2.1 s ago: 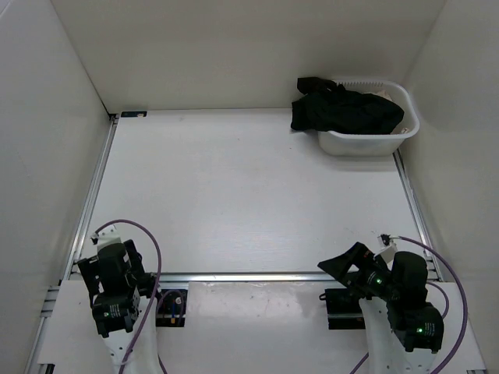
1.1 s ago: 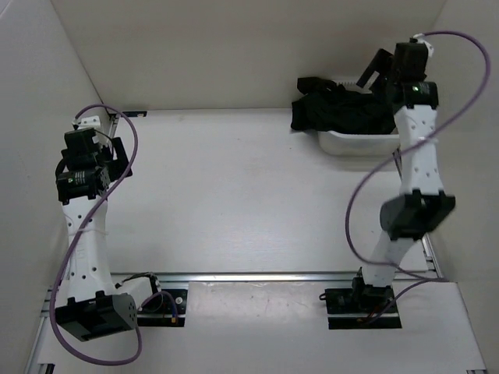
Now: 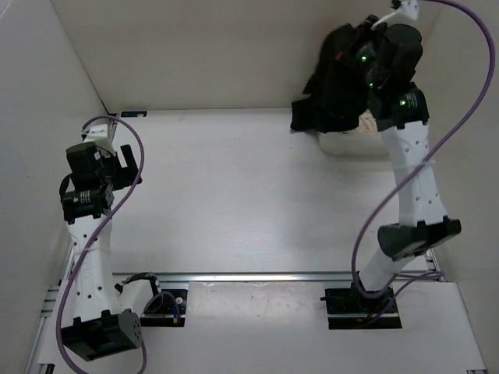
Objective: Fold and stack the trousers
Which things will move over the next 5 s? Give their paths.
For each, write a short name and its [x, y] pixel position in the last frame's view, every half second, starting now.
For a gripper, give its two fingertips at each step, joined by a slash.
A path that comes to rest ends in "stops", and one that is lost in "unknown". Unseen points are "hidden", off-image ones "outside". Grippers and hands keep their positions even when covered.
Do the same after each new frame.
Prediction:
black trousers: [334, 87] [242, 127] [249, 199] [249, 199] [248, 198] [244, 200] [245, 203] [260, 205] [279, 205] [282, 203] [279, 189]
robot's left gripper: [107, 176]/[136, 169] [95, 169]/[126, 162] [110, 187]/[136, 181] [146, 235]/[167, 234] [162, 235]/[165, 235] [151, 234]/[155, 234] [147, 235]/[152, 235] [109, 219]/[112, 218] [168, 218]/[186, 222] [183, 217]/[196, 222] [152, 182]/[153, 182]
robot's right gripper: [339, 35]/[339, 35] [257, 76]/[257, 76] [289, 157]/[313, 164] [281, 217]/[296, 221] [307, 160]/[329, 164] [209, 203]/[227, 187] [221, 209]/[223, 207] [316, 180]/[316, 180] [347, 191]/[347, 191] [358, 193]/[358, 193] [366, 149]/[366, 149]

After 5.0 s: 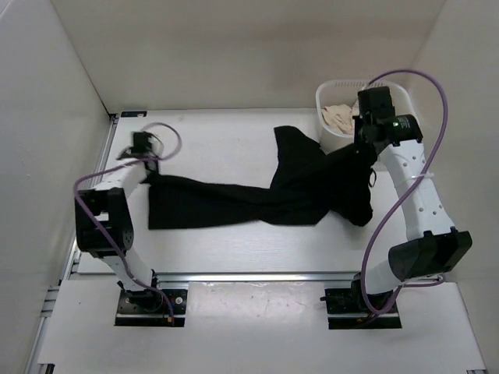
black trousers: [279, 189] [288, 173] [262, 203] [257, 205] [257, 205] [230, 209] [227, 214] [230, 210] [237, 206] [246, 208] [249, 211]
robot's left gripper: [151, 182]/[153, 182] [91, 172]/[93, 171] [113, 229]/[139, 221] [230, 146]/[250, 153] [254, 169]/[259, 171] [177, 200]/[189, 202] [170, 142]/[192, 143] [192, 144]/[205, 145] [144, 142]/[145, 142] [98, 197]/[99, 196] [100, 271]/[122, 261]
robot's right gripper: [366, 148]/[366, 148] [389, 149]/[389, 149] [374, 200]/[374, 200] [361, 213]/[361, 213] [358, 214]/[358, 214] [364, 198]/[364, 198] [354, 192]/[354, 192] [354, 190]/[354, 190] [372, 120]/[372, 120] [371, 190]/[371, 190] [368, 218]/[368, 218]

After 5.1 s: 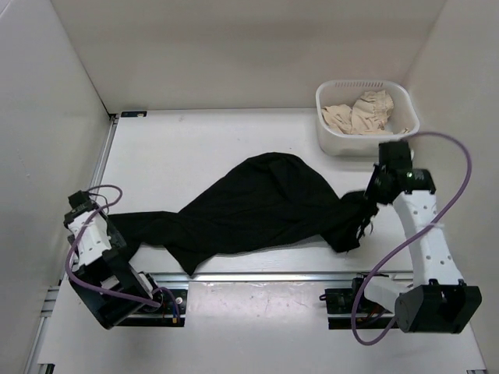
black trousers: [249, 211] [258, 210] [261, 212] [261, 212] [263, 204] [270, 191] [279, 197] stops
robot's left gripper: [94, 268]/[116, 256] [98, 264]/[120, 250] [105, 212]/[128, 202] [130, 220]/[132, 219] [103, 182]/[104, 181] [82, 168]/[83, 167] [144, 169]/[163, 166] [159, 183]/[174, 181] [166, 181]/[169, 180] [159, 183]/[177, 182] [160, 181]/[176, 180]
robot's right gripper: [373, 198]/[373, 198] [355, 204]/[376, 210] [355, 213]/[376, 235] [362, 216]/[375, 240] [372, 201]/[372, 201] [396, 176]/[396, 176] [378, 217]/[378, 217] stops

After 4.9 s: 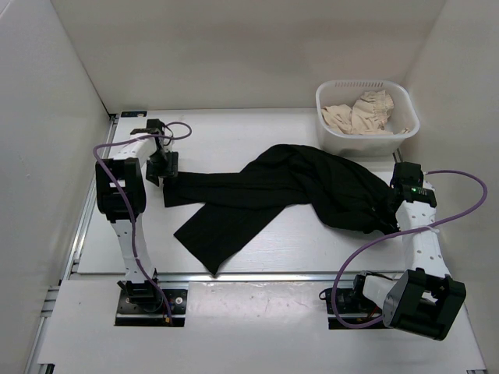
black trousers: [279, 197] [279, 197] [274, 195] [252, 184] [268, 224] [262, 232] [259, 233] [257, 233] [254, 231] [251, 232] [247, 235]
robot's left gripper: [160, 185]/[176, 184] [162, 180]/[175, 180] [163, 166]/[164, 166] [96, 160]/[97, 160] [105, 265]/[106, 264] [82, 266]/[105, 248] [173, 194]/[196, 198] [192, 202]/[193, 202] [161, 144]/[161, 144] [149, 221]/[163, 225] [116, 169]/[141, 165]
robot's right gripper: [381, 218]/[381, 218] [380, 220]/[380, 220] [382, 215]/[382, 215] [398, 193]/[398, 193] [381, 253]/[381, 253] [384, 238]/[402, 261] [366, 209]/[387, 228] [356, 231]/[373, 251] [357, 239]/[374, 259] [361, 231]/[382, 249] [374, 187]/[393, 206]

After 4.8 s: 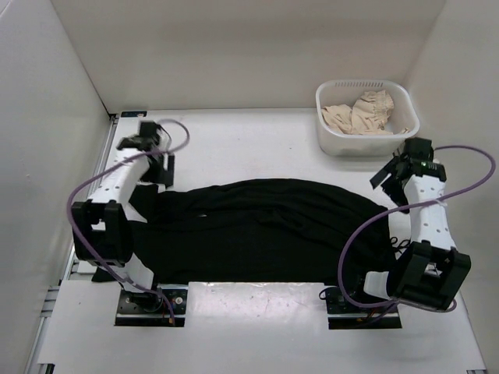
black trousers: [247, 235] [247, 235] [245, 237] [242, 237] [242, 235] [246, 233] [254, 219] [248, 227] [242, 240] [244, 242] [248, 244]
robot's left gripper: [140, 186]/[165, 187] [137, 185]/[159, 183] [145, 203]/[146, 203] [108, 222]/[118, 219] [87, 195]/[109, 187] [112, 194]/[113, 194] [115, 141]/[115, 141] [108, 170]/[108, 170] [96, 238]/[96, 238] [80, 208]/[81, 207] [100, 266]/[100, 265]
robot's right gripper: [377, 189]/[398, 208] [366, 198]/[383, 216] [374, 208]/[374, 208] [375, 205]/[376, 205] [376, 199]/[376, 199] [381, 189]/[382, 190] [388, 166]/[389, 166] [391, 178]/[391, 178] [392, 222]/[393, 223] [409, 194]/[410, 194] [405, 246]/[405, 247]

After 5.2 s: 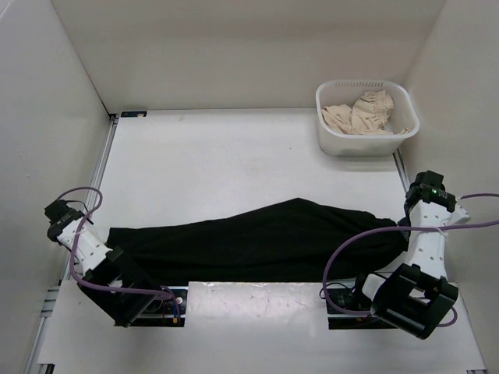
black trousers: [249, 245] [254, 249] [254, 249] [255, 240] [256, 205] [257, 194] stops
robot's left gripper: [95, 263]/[95, 262] [86, 276]/[105, 260] [107, 233]/[125, 226] [129, 248]/[145, 249] [129, 189]/[149, 189] [88, 182]/[111, 174] [104, 198]/[119, 191] [114, 199]/[114, 199] [91, 199]/[112, 189] [103, 208]/[120, 194] [115, 201]/[117, 200]
robot's right gripper: [410, 245]/[411, 246] [414, 240]/[431, 265] [378, 215]/[382, 218] [350, 231]/[350, 231] [345, 189]/[346, 190] [353, 175]/[366, 187] [367, 192]/[378, 207] [374, 203]/[386, 222] [369, 211]/[380, 232] [364, 217]/[372, 239] [364, 216]/[371, 238]

